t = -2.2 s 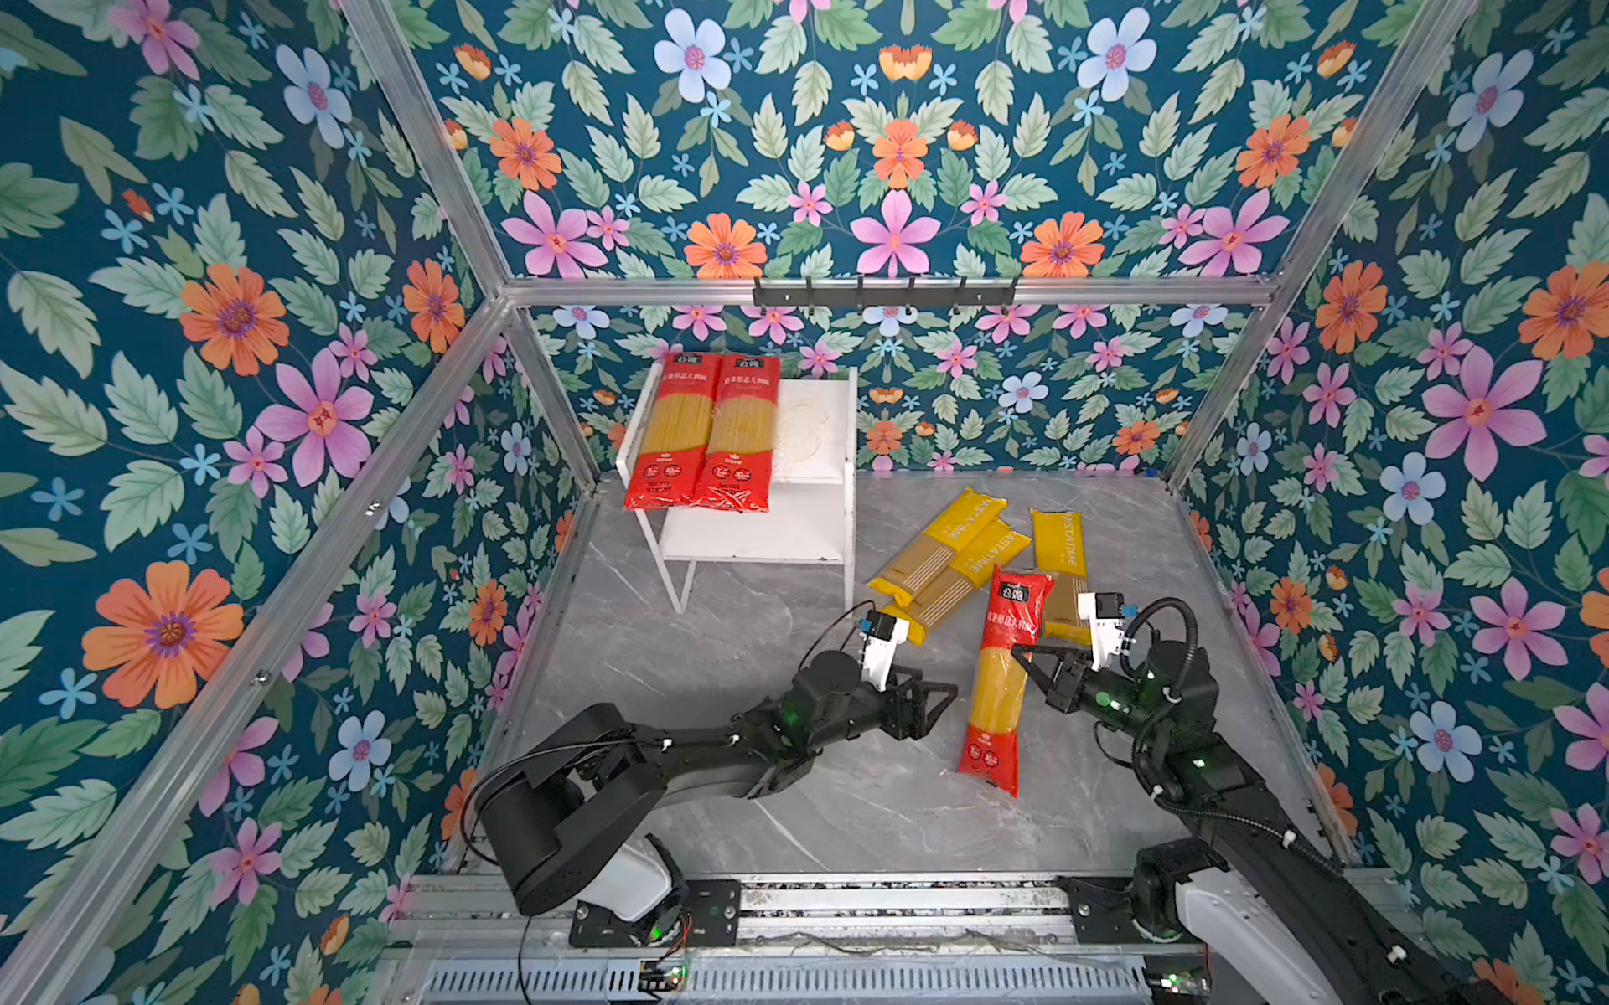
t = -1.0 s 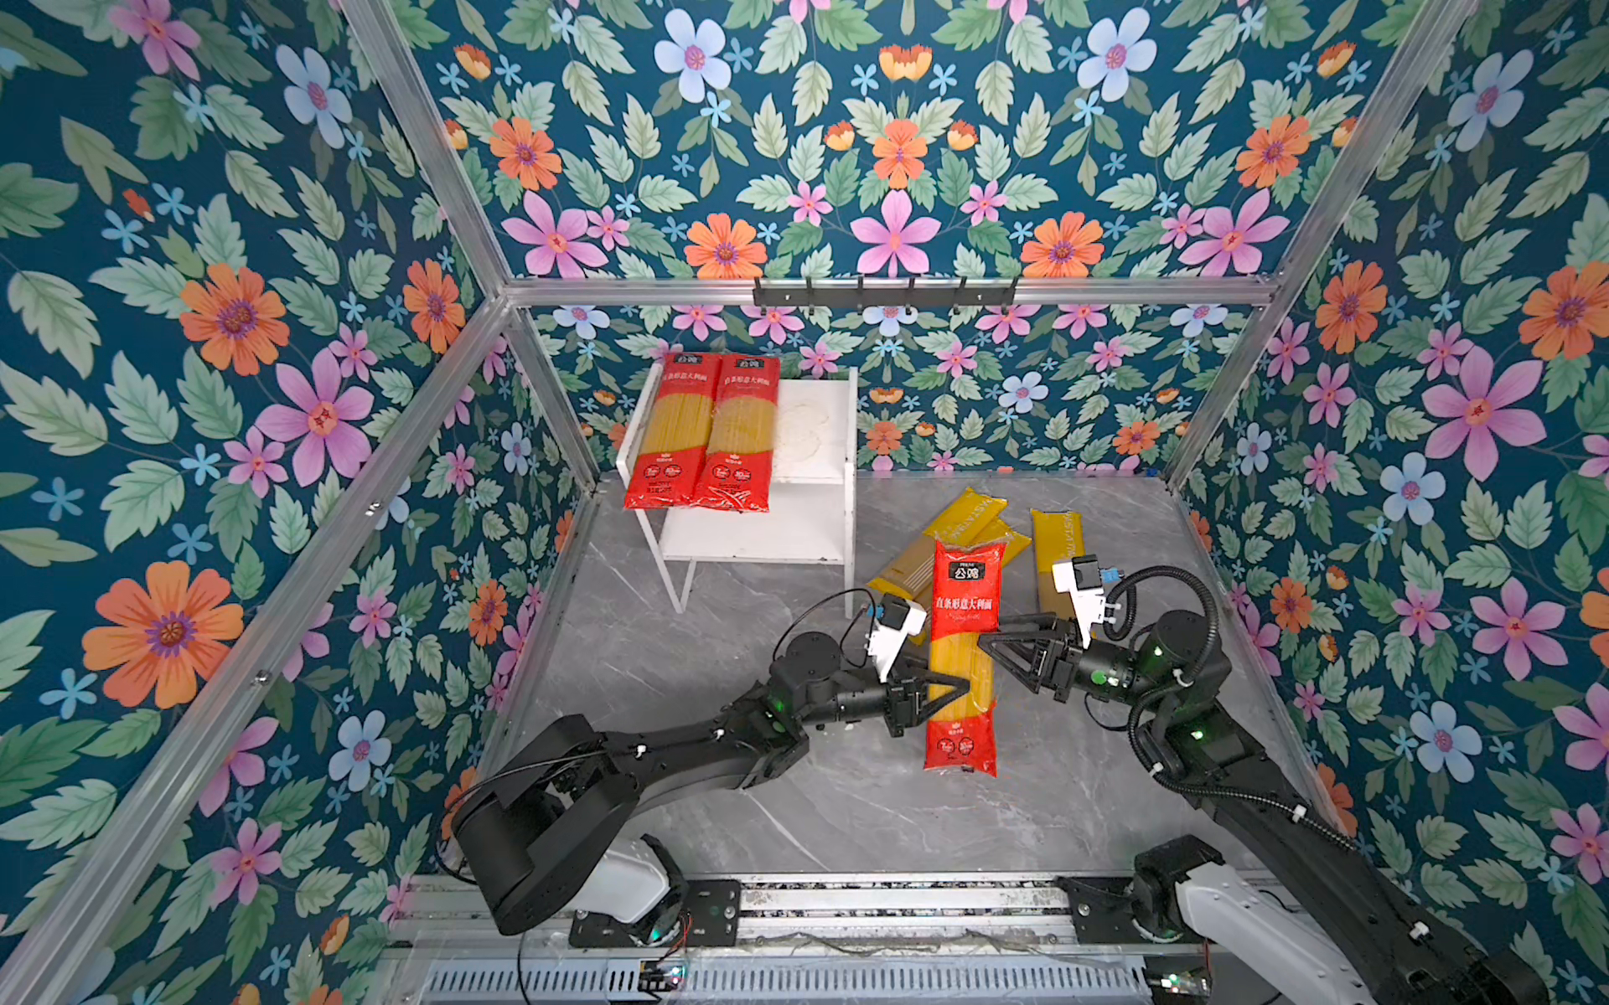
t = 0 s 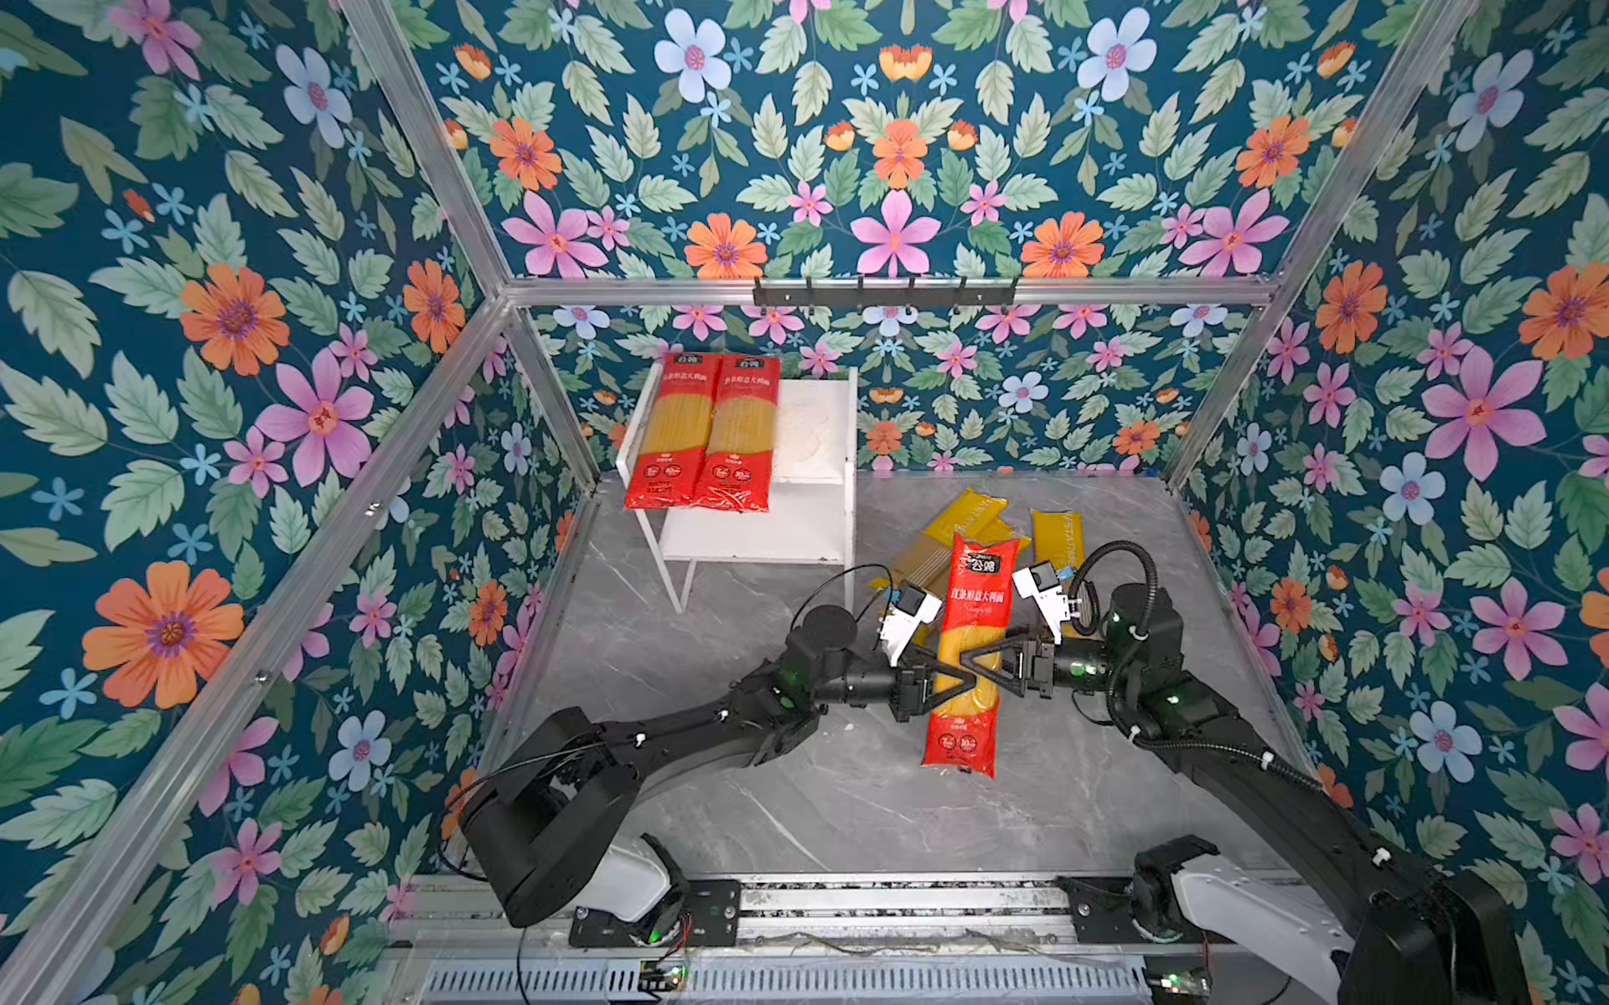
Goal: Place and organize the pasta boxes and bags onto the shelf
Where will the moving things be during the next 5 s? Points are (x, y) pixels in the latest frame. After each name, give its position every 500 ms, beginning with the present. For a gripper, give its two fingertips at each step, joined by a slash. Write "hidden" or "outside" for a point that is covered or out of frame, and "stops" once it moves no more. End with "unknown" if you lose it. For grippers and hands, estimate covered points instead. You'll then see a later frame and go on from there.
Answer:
red spaghetti bag: (970, 651) (971, 619) (968, 580) (973, 570) (975, 570) (927, 531) (859, 472) (799, 424) (793, 424) (808, 428) (809, 430)
robot's left gripper: (971, 675)/(976, 681) (971, 667)/(976, 673) (939, 648)/(950, 658) (933, 631)/(938, 631) (934, 629)/(937, 629) (919, 620)/(922, 621) (900, 555)/(906, 556) (791, 478)/(798, 473) (802, 469)/(806, 462) (794, 490)/(807, 468) (801, 498)/(807, 487)
robot's right gripper: (962, 656)/(968, 646) (958, 641)/(958, 636) (958, 572)/(959, 572) (966, 554)/(967, 557) (971, 556)/(973, 560) (998, 560)/(1001, 565) (1003, 600)/(1008, 608) (1002, 611)/(1007, 619) stops

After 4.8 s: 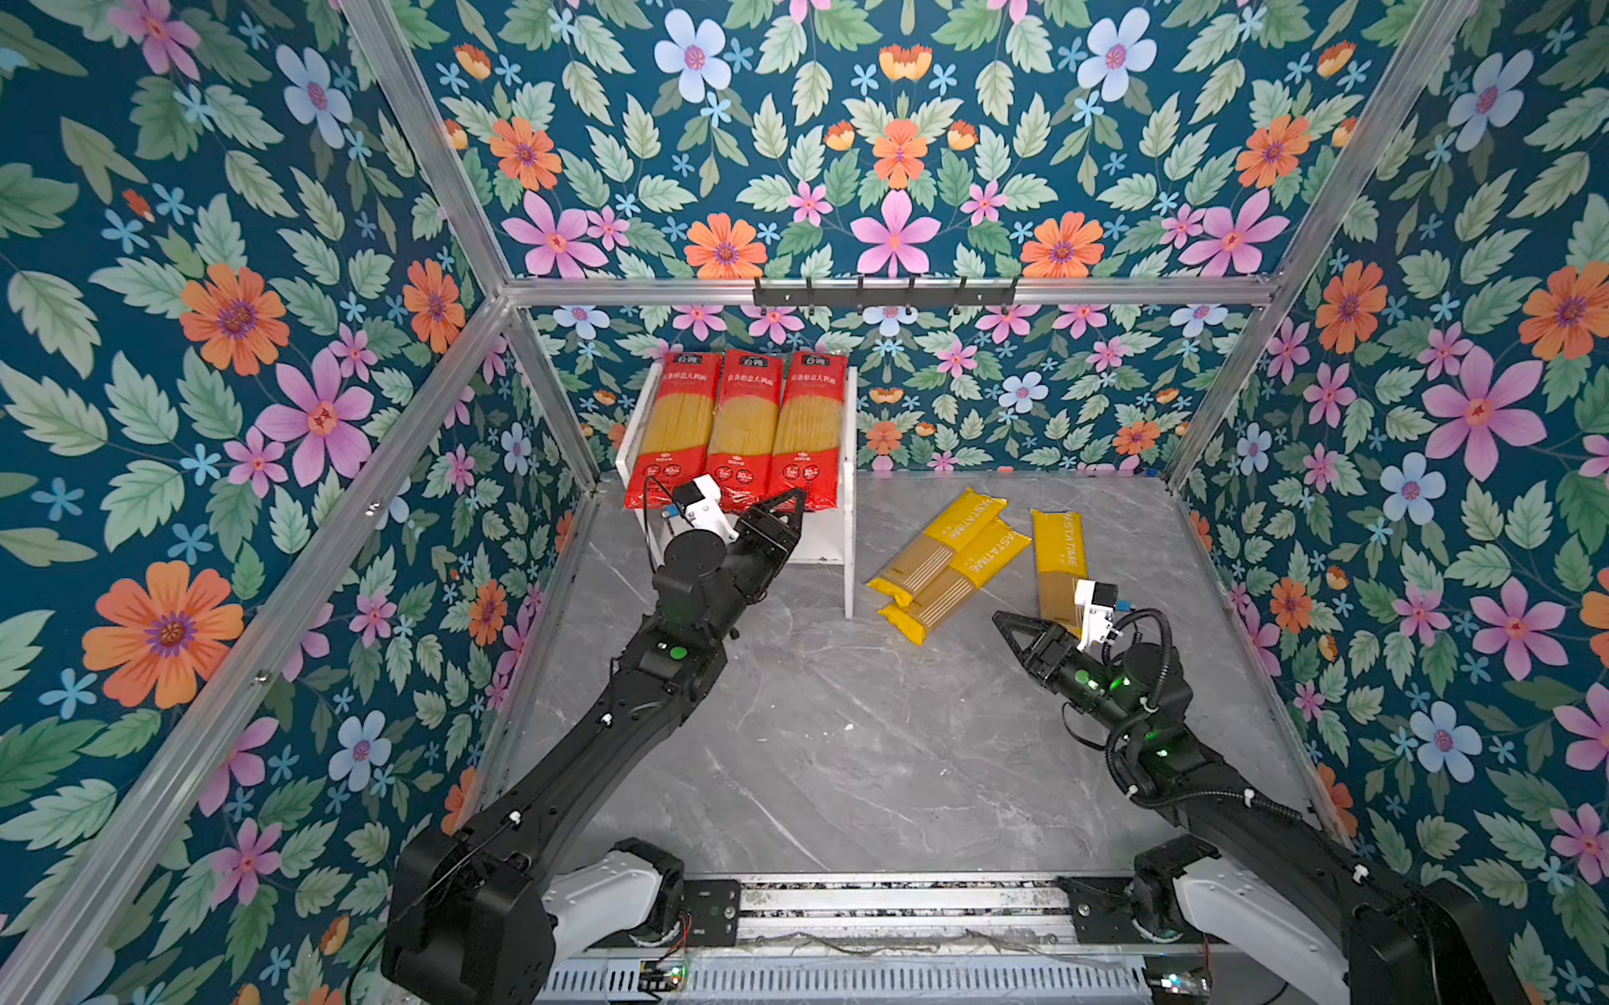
yellow spaghetti bag: (1063, 573) (1063, 573) (1063, 573) (1063, 573) (1063, 574) (1060, 583) (1051, 603) (1026, 652) (1006, 691) stops
robot's left gripper: (795, 508)/(803, 493) (796, 507)/(809, 486) (813, 541)/(842, 526) (887, 647)/(927, 655) (911, 668)/(950, 677) (910, 672)/(950, 681) (914, 672)/(953, 681) (905, 665)/(945, 673) (925, 675)/(965, 684) (953, 675)/(989, 682) (963, 686)/(993, 690)
robot's right gripper: (995, 616)/(1001, 625) (998, 615)/(1004, 624) (992, 619)/(999, 629) (1022, 599)/(1041, 613) (1041, 594)/(1068, 605) (1036, 614)/(1058, 623) (1019, 643)/(1038, 653) (962, 720)/(983, 725) (1040, 661)/(1068, 681) (1035, 654)/(1054, 673) (1006, 657)/(1018, 669)

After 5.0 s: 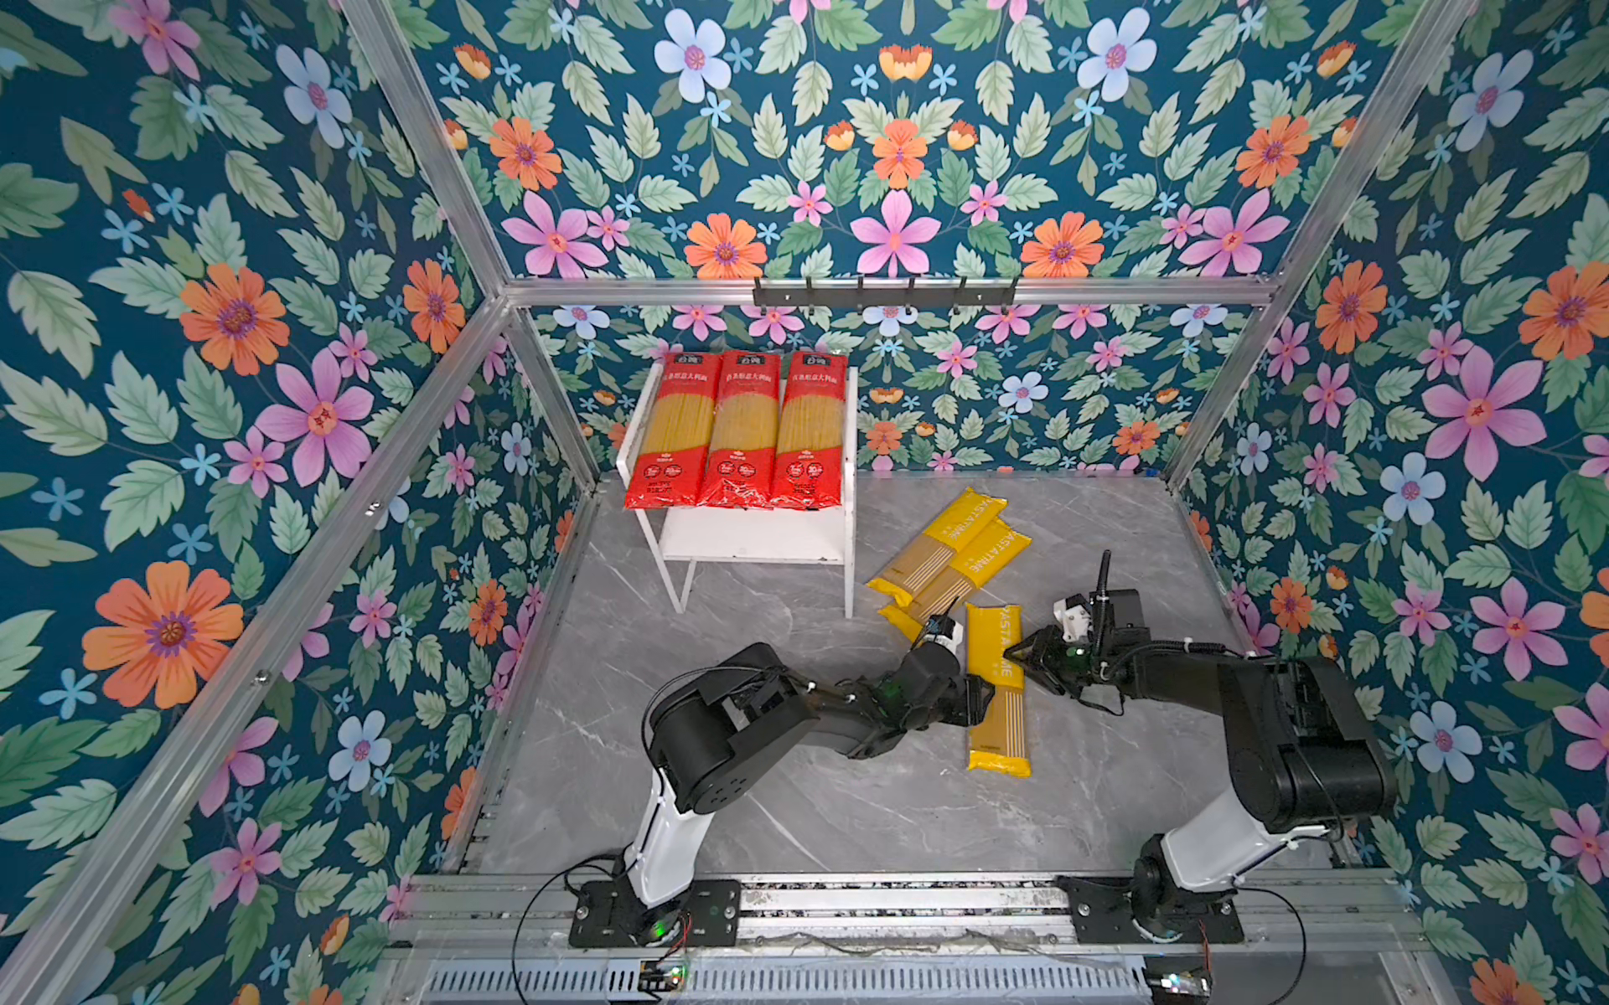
yellow spaghetti bag: (996, 688) (993, 688) (990, 648) (987, 599) (979, 604) (970, 615) stops
robot's left gripper: (963, 686)/(993, 690) (953, 675)/(983, 678) (919, 663)/(952, 676) (919, 627)/(948, 651) (969, 630)/(982, 653) (979, 645)/(982, 652) (958, 655)/(962, 662) (965, 670)/(968, 677) (948, 675)/(954, 693) (940, 687)/(947, 695) (933, 682)/(938, 686)
robot's right gripper: (1006, 657)/(1018, 669) (1005, 658)/(1006, 659) (1000, 622)/(1001, 622) (1003, 577)/(1004, 576) (997, 585)/(997, 584) (992, 591)/(992, 590) (983, 615)/(991, 596) (958, 642)/(962, 624) (958, 632)/(958, 628) (966, 605)/(968, 604) (967, 596)/(971, 597)

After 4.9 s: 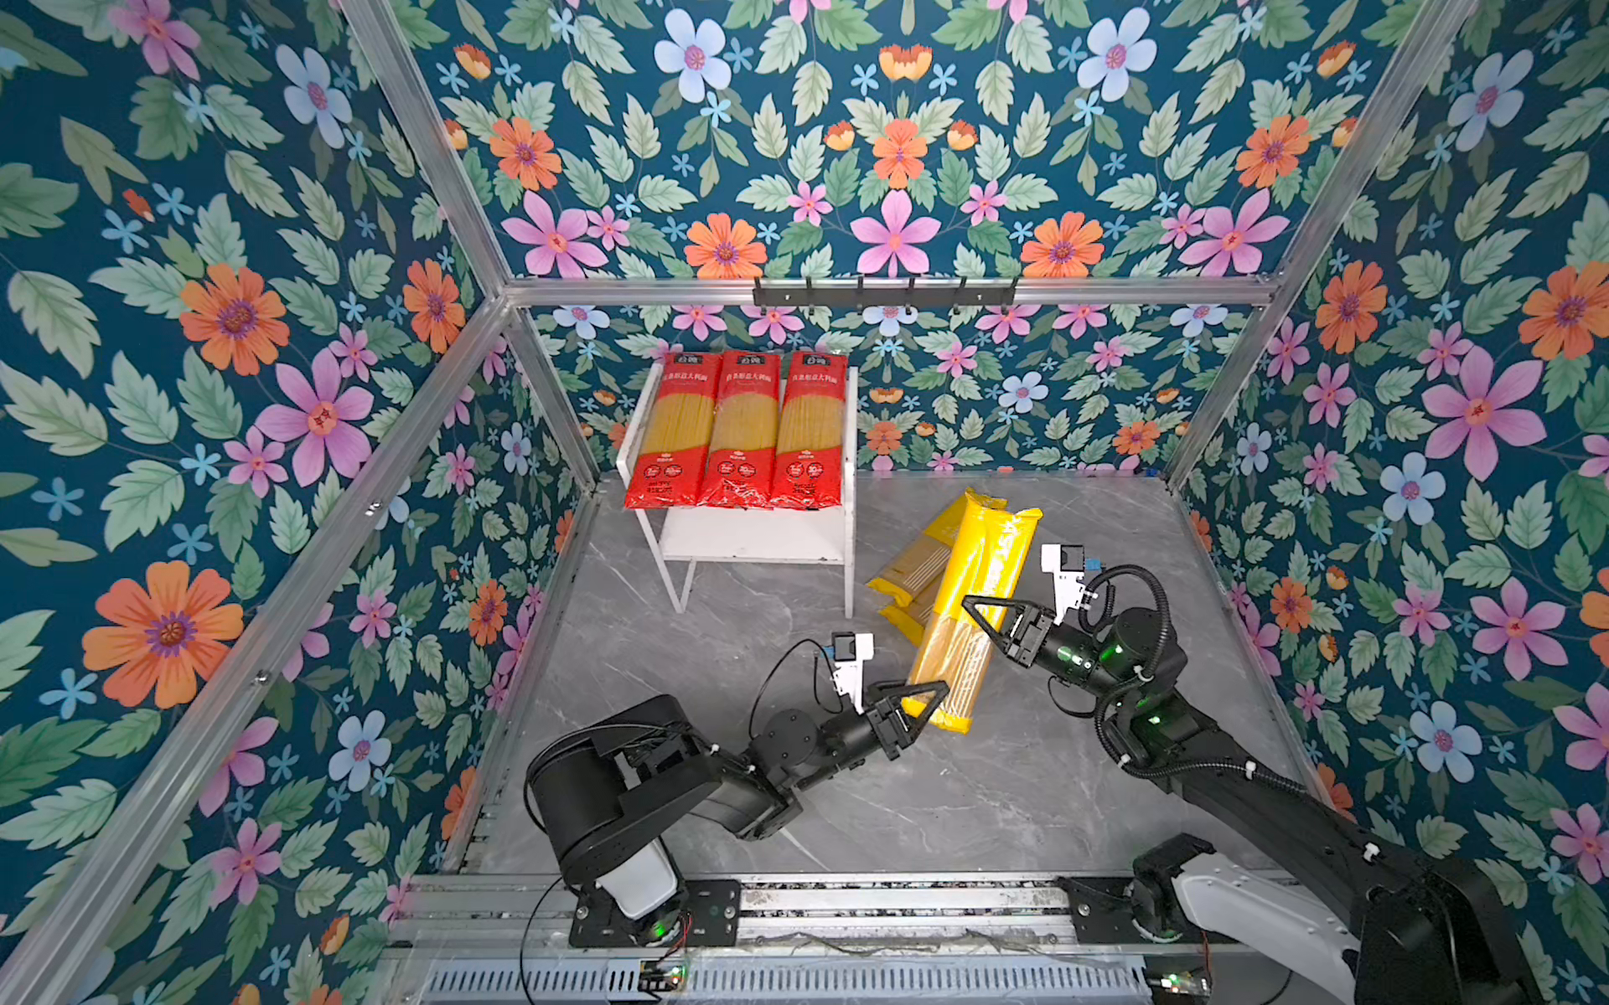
yellow spaghetti bag: (970, 618) (923, 646) (867, 633) (807, 620) (787, 626) (767, 570) (751, 536) (742, 530) (737, 527) (717, 510) (712, 506)
robot's left gripper: (939, 680)/(944, 684) (887, 713)/(894, 718) (845, 702)/(853, 706) (792, 679)/(801, 680) (781, 692)/(792, 691) (760, 618)/(769, 614) (739, 590)/(745, 582) (730, 615)/(738, 597) (749, 611)/(753, 604) (711, 582)/(713, 578) (721, 571)/(722, 567)
robot's right gripper: (966, 598)/(969, 599) (986, 579)/(995, 578) (974, 591)/(983, 594) (975, 593)/(985, 597) (973, 594)/(983, 599) (980, 593)/(990, 597) (980, 603)/(990, 608) stops

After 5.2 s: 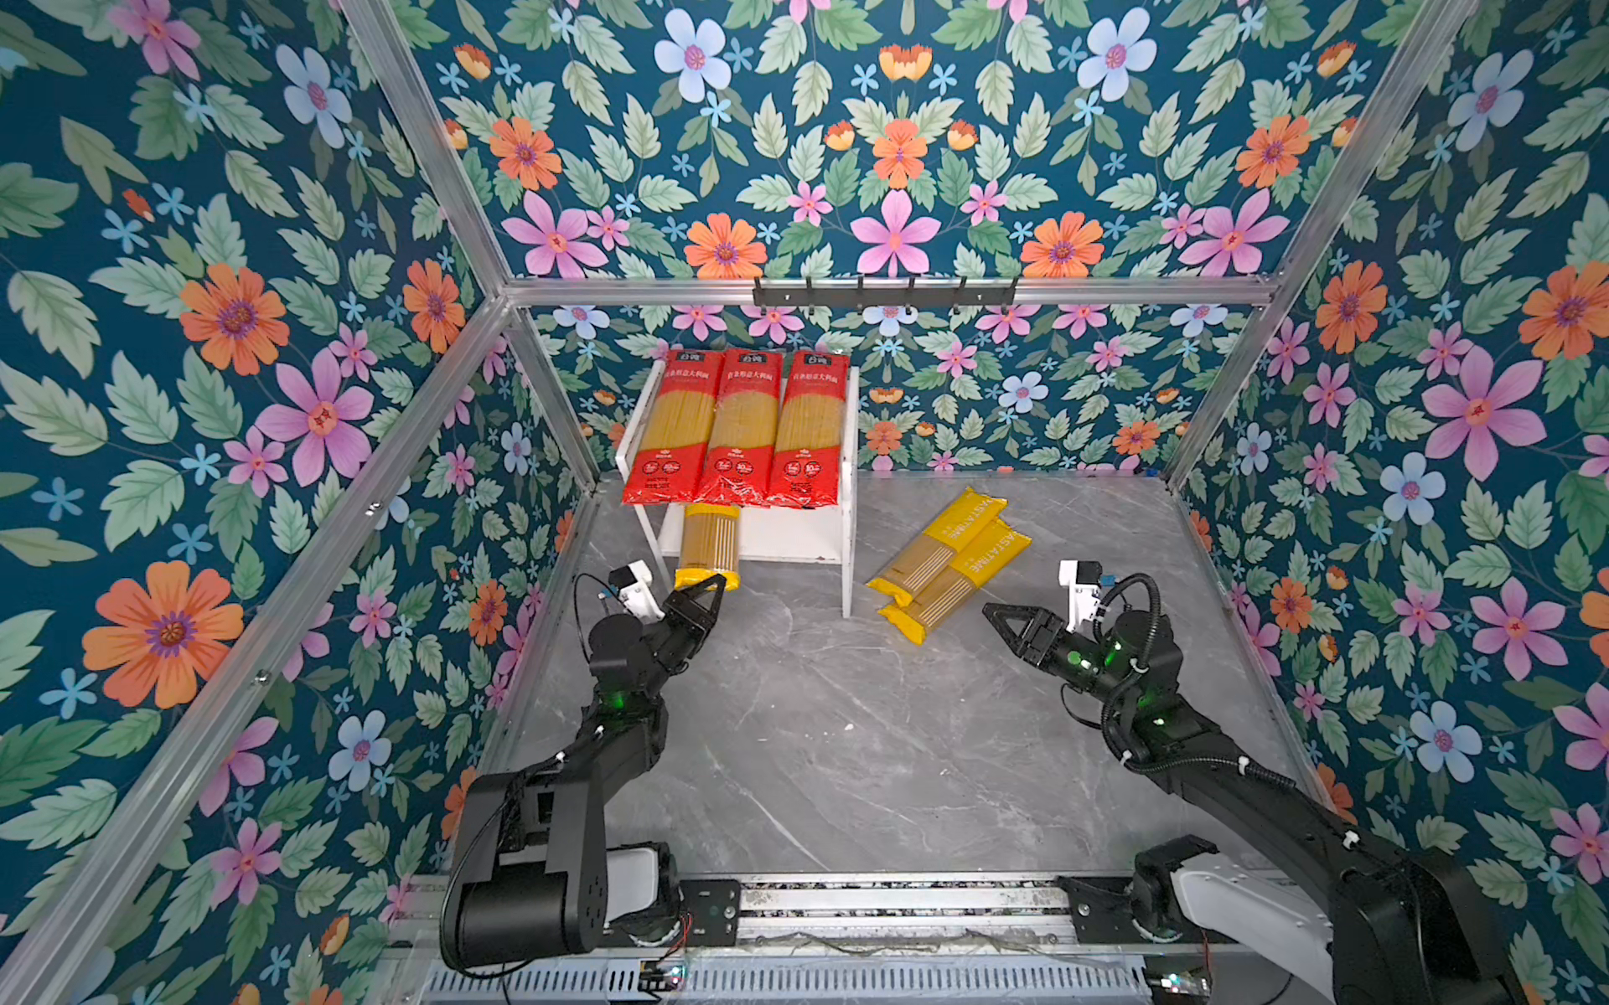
yellow spaghetti bag: (958, 580) (958, 580) (958, 580) (958, 580) (958, 580) (955, 579) (952, 579) (950, 581) (963, 663) (970, 691) (968, 691)
robot's left gripper: (722, 582)/(723, 579) (729, 572)/(731, 569) (702, 570)/(704, 566) (698, 570)/(700, 566) (683, 594)/(694, 580) (769, 664)/(791, 656) (831, 675)/(856, 672) (850, 674)/(876, 672) (866, 667)/(894, 667) (922, 690)/(949, 693) (930, 694)/(957, 696)
robot's right gripper: (985, 608)/(995, 614) (984, 607)/(994, 614) (988, 611)/(998, 618) (987, 614)/(998, 621) (981, 609)/(994, 620) (963, 604)/(978, 621) (949, 598)/(964, 616) (950, 602)/(951, 604) (964, 686)/(966, 688) (1012, 681)/(1032, 697) (986, 665)/(1005, 680)

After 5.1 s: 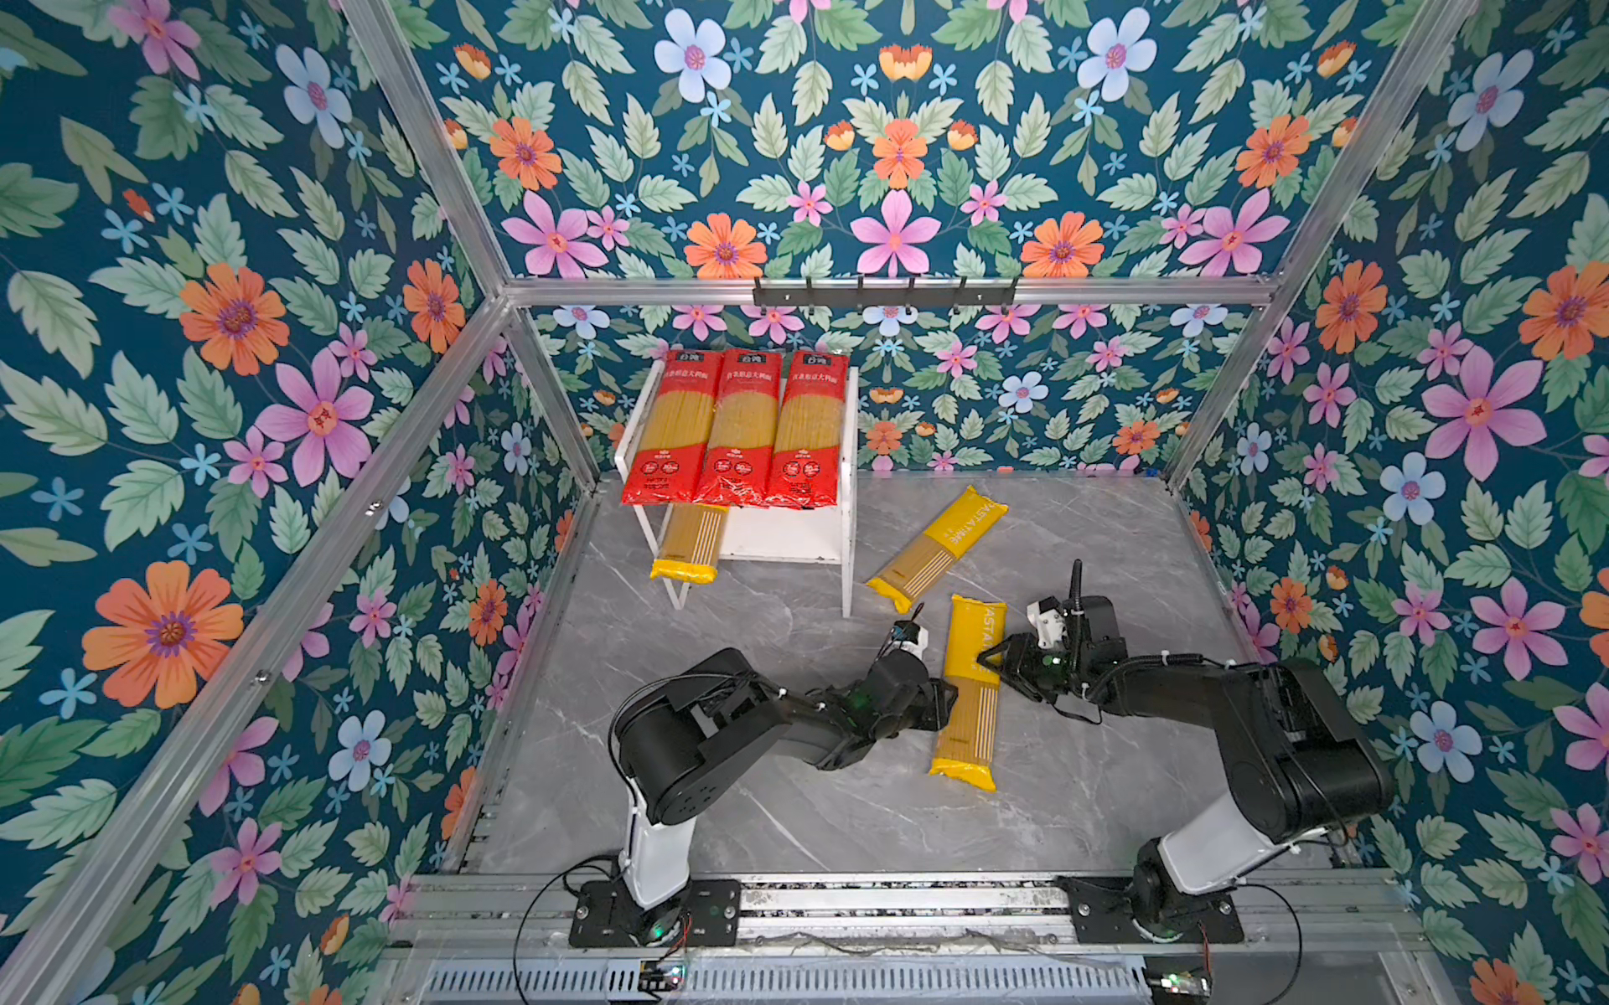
yellow spaghetti bag: (968, 691) (968, 691) (993, 638) (987, 603) (981, 567) (973, 526) (954, 532) (951, 567) (943, 584) (913, 618) (902, 626)
robot's left gripper: (934, 694)/(956, 695) (924, 681)/(944, 681) (887, 655)/(914, 658) (888, 648)/(921, 659) (900, 648)/(935, 671) (923, 640)/(952, 667) (902, 614)/(927, 647) (879, 608)/(901, 634) (878, 618)/(915, 661) (869, 635)/(899, 681) (898, 642)/(912, 695)
robot's right gripper: (979, 661)/(995, 674) (980, 669)/(981, 670) (999, 617)/(1000, 617) (996, 588)/(996, 587) (996, 553)/(997, 553) (985, 520)/(985, 519) (967, 525)/(967, 523) (960, 555)/(960, 554) (953, 575)/(953, 574) (925, 611)/(925, 610) (916, 618)/(916, 616)

